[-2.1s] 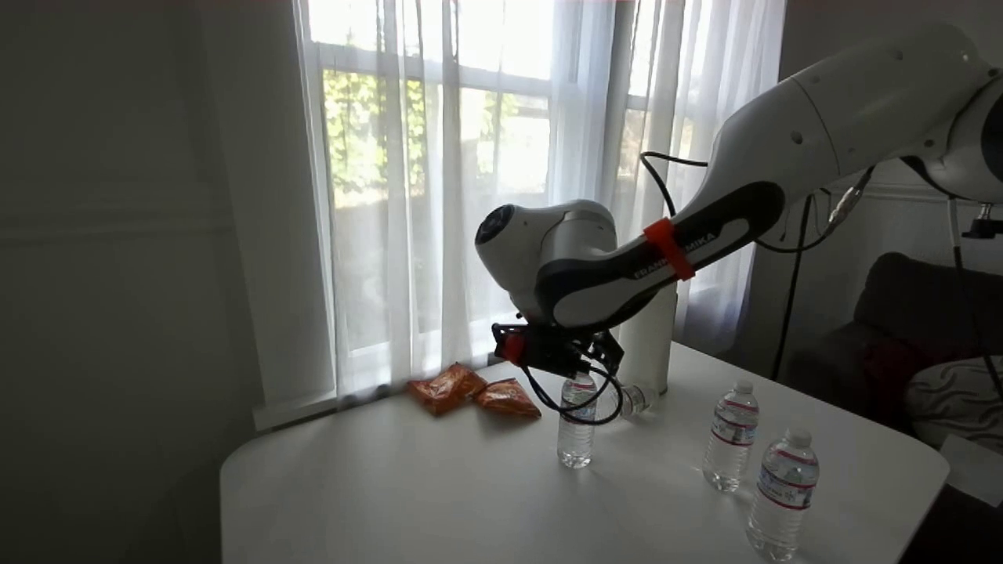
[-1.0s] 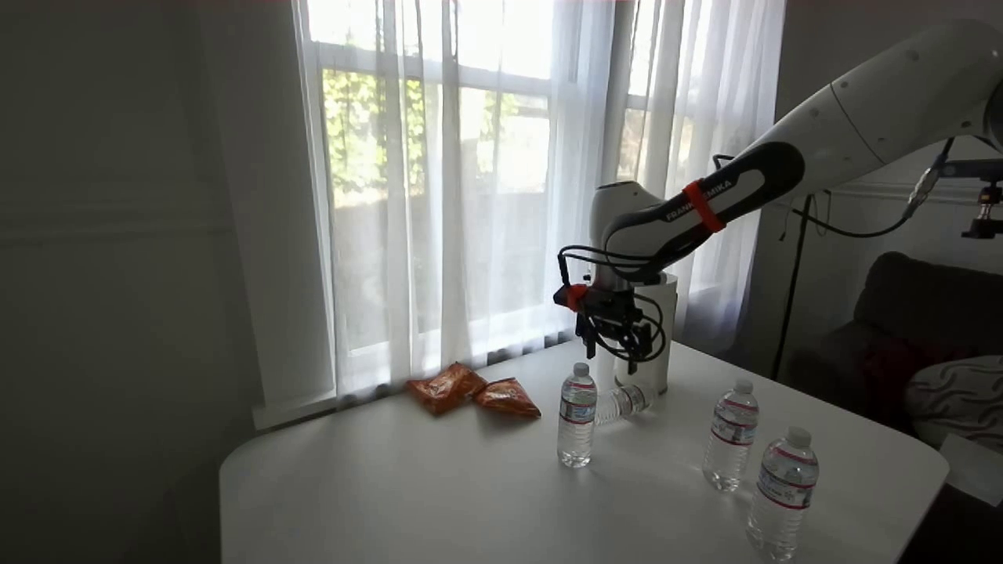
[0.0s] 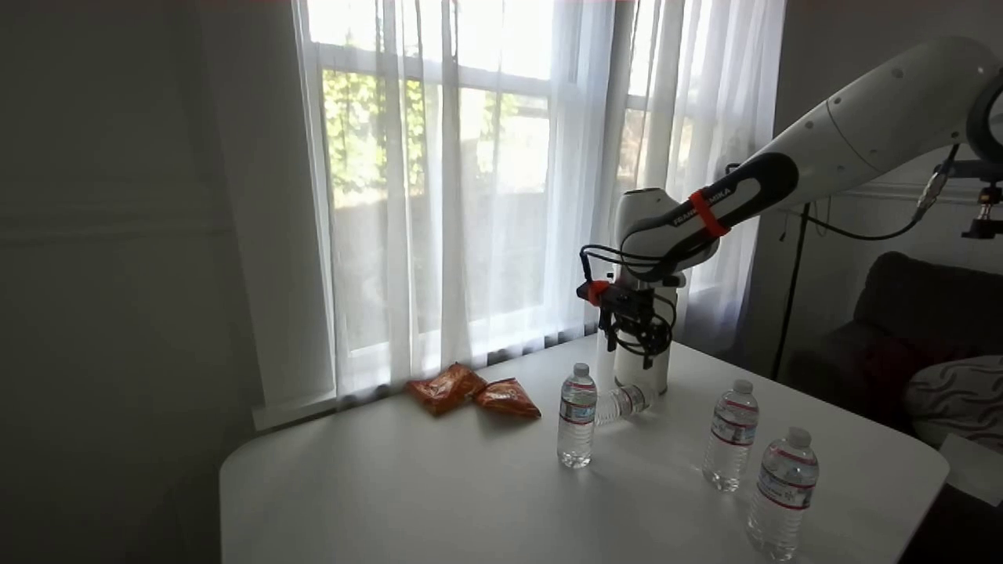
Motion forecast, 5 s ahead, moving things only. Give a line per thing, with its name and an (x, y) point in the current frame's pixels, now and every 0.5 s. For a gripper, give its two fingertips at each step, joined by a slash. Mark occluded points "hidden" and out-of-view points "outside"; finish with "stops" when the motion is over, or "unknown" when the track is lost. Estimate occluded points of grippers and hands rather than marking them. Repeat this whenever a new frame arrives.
clear water bottle: (619, 404) (619, 404) (619, 404) (619, 404) (615, 403) (612, 402) (612, 396) (621, 384) (640, 381) (666, 380) (685, 378)
gripper: (647, 367)/(614, 350) (645, 378)/(616, 359) (650, 394)/(621, 376) (650, 404)/(622, 386) (643, 408)/(621, 394) (636, 402)/(622, 393) (636, 395)/(621, 387) (645, 375)/(630, 368) (668, 370)/(651, 364) (691, 371)/(674, 365) (721, 363)/(703, 358)

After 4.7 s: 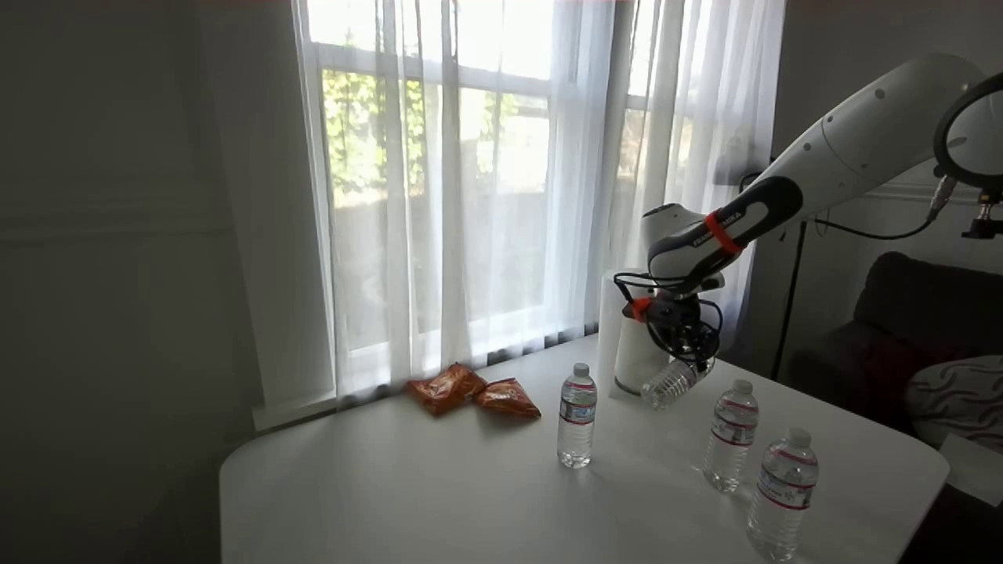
clear water bottle: (675, 379) (690, 378) (705, 377) (718, 376) (698, 375) (691, 371) (686, 371) stops
gripper: (702, 369)/(685, 364) (725, 362)/(708, 357) (732, 364)/(715, 359) (731, 362)/(715, 357) (711, 363)/(696, 357) (703, 359)/(688, 353) (697, 357)/(682, 352) (696, 359)/(681, 352) (697, 359)/(683, 353) (698, 363)/(675, 352) (698, 353)/(670, 338)

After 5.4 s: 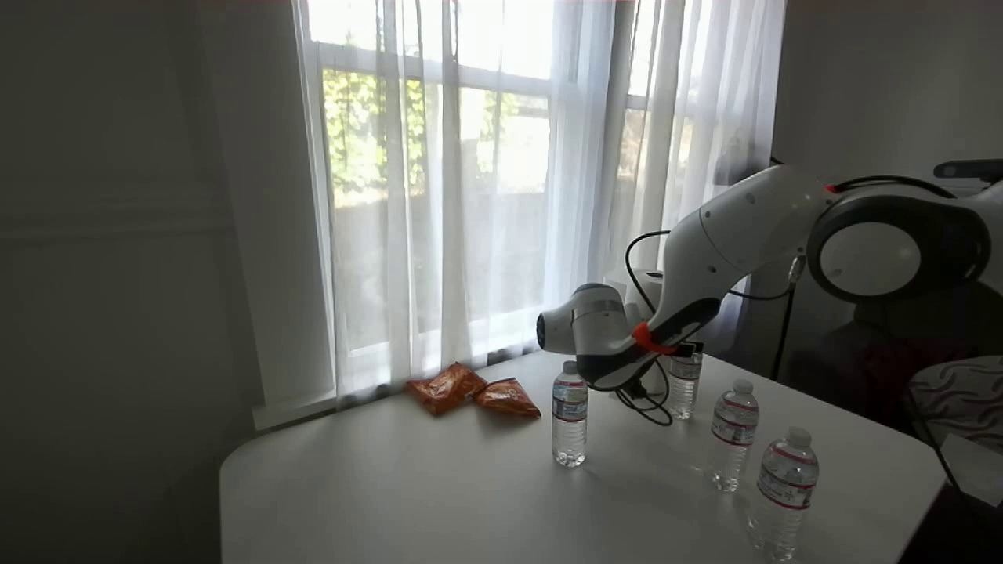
gripper: (700, 345)/(672, 329) (700, 329)/(673, 314) (705, 309)/(677, 297) (716, 288)/(687, 279) (715, 279)/(683, 270) (711, 272)/(675, 263) (711, 270)/(671, 261) (701, 279)/(656, 270) (717, 293)/(665, 290) (734, 296)/(681, 303) (724, 300)/(672, 307)

